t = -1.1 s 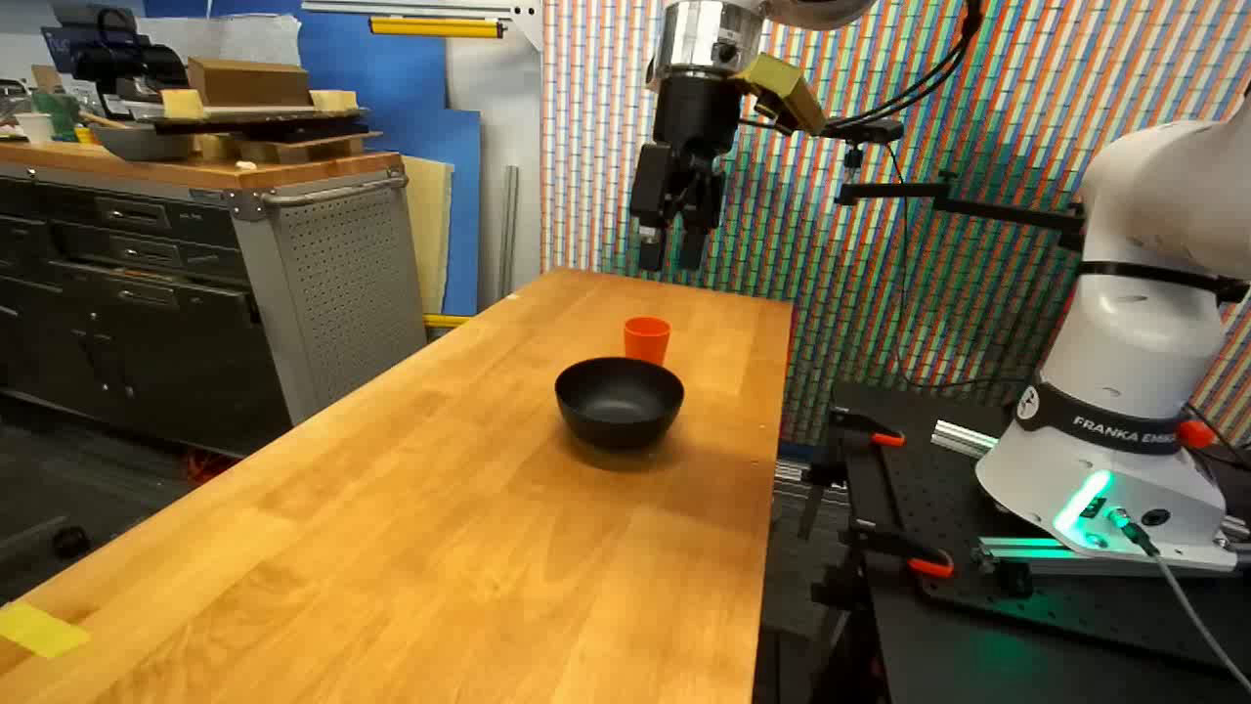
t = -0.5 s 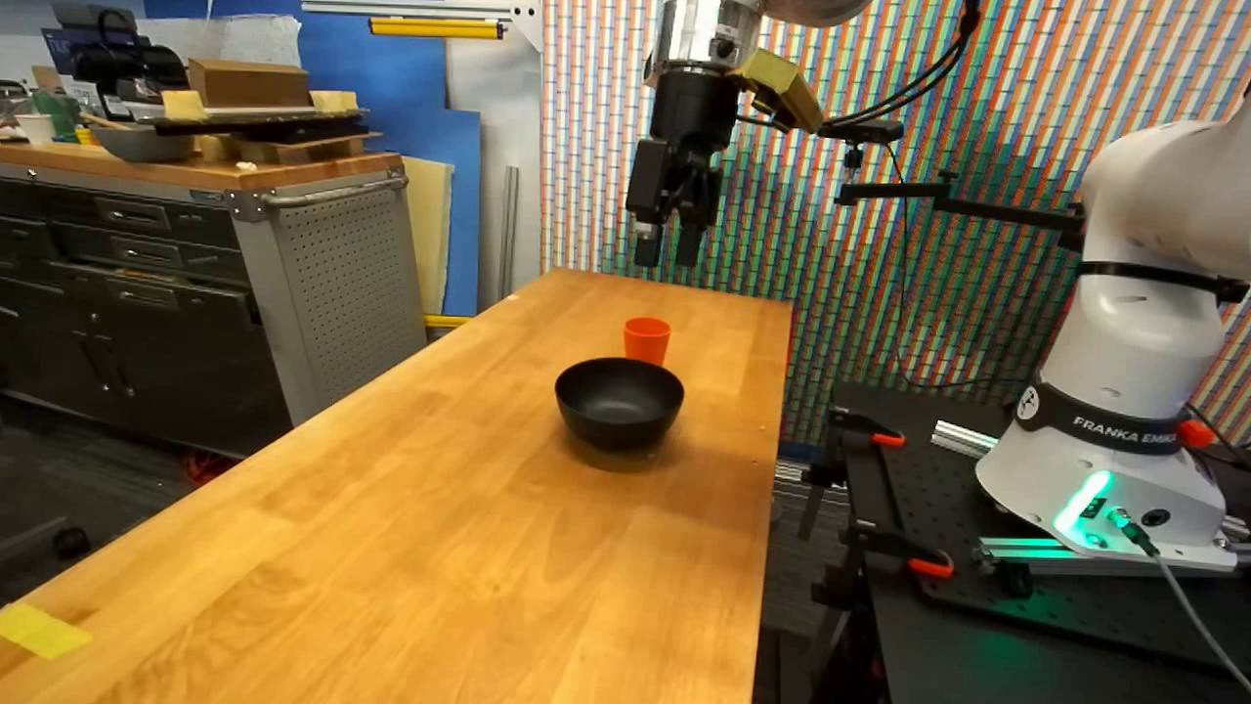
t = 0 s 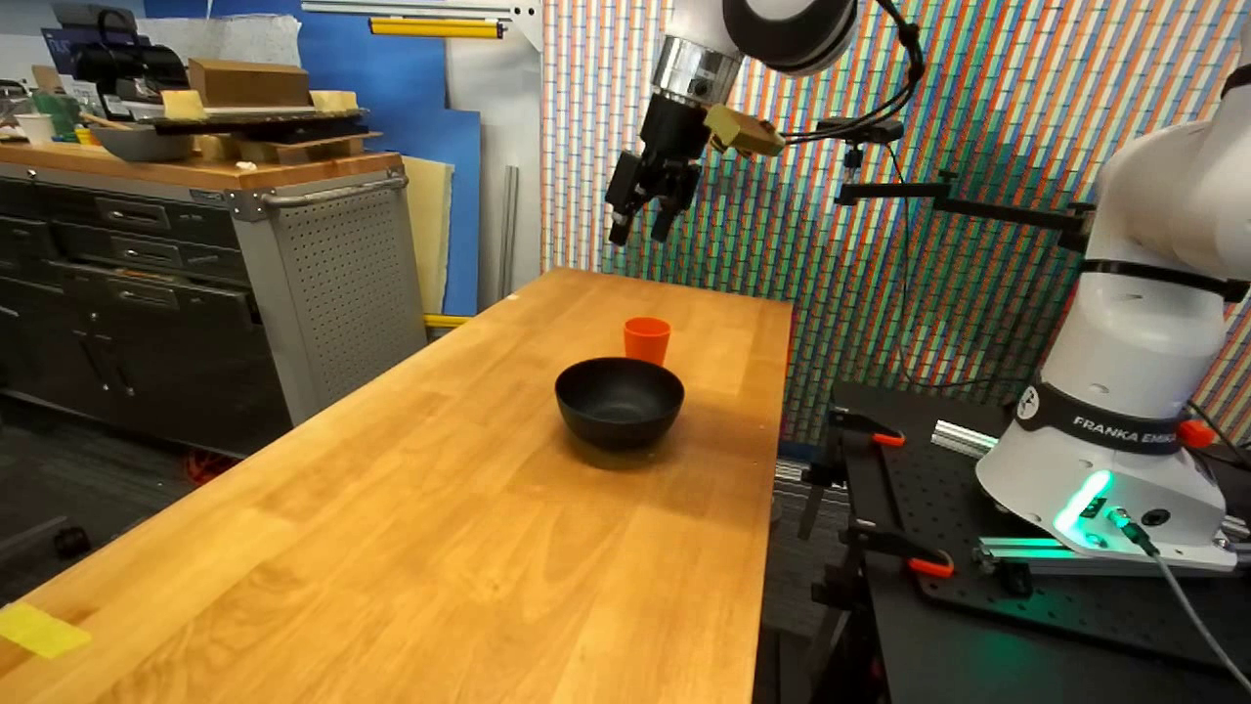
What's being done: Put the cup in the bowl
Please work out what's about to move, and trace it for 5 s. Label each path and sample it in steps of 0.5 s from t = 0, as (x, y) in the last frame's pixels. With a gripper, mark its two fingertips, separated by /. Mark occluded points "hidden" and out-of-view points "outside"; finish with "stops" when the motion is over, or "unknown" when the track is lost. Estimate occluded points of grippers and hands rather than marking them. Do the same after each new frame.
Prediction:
orange cup: (647, 342) (647, 342) (647, 342) (647, 342) (647, 342) (647, 342) (646, 342) (643, 342) (637, 330) (638, 319) (646, 337)
gripper: (655, 240)/(618, 244) (686, 272)/(653, 289) (681, 299)/(645, 315) (671, 306)/(633, 320) (667, 314)/(629, 327) (664, 317)/(629, 331) (664, 322)/(630, 337) (658, 324)/(631, 336) (654, 313)/(625, 324) (653, 283)/(621, 291) (673, 312)/(640, 324)

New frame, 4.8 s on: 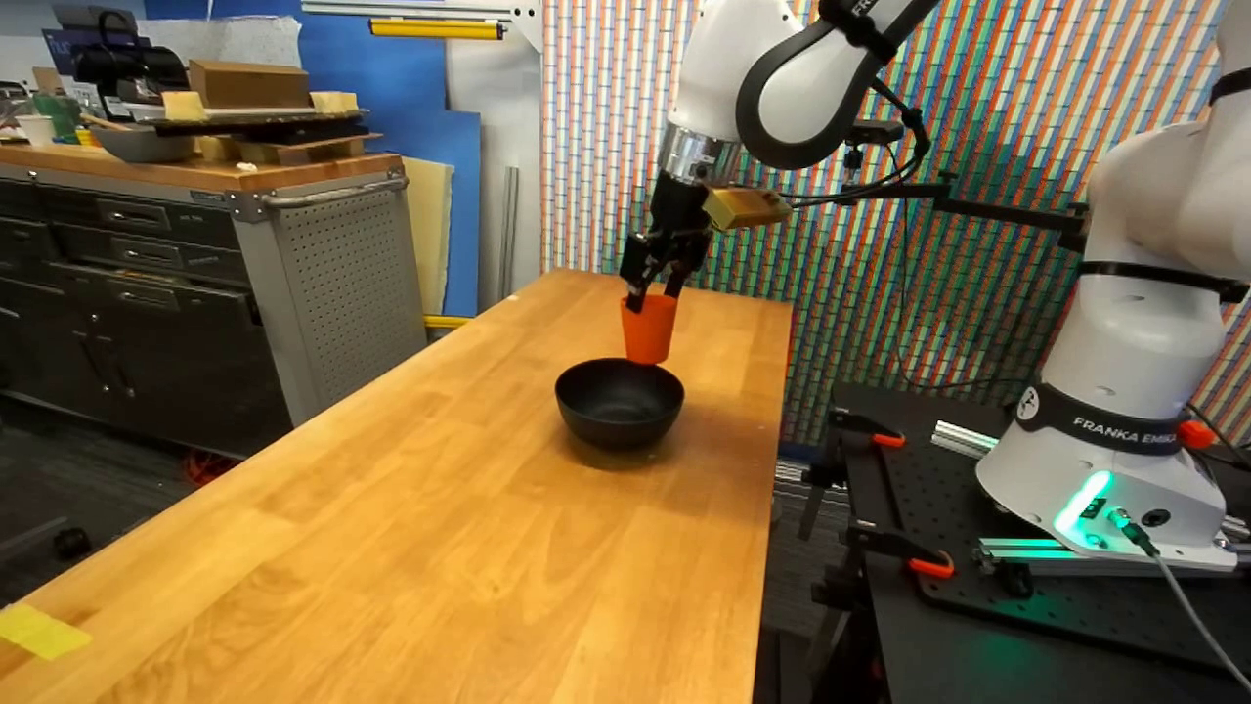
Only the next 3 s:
orange cup: (649, 329) (641, 349) (632, 369) (632, 381) (633, 392) stops
gripper: (666, 299)/(634, 309) (671, 328)/(637, 340) (652, 338)/(622, 351) (651, 359)/(624, 376) (654, 355)/(623, 375) (652, 285)/(620, 295) (715, 173)/(682, 179)

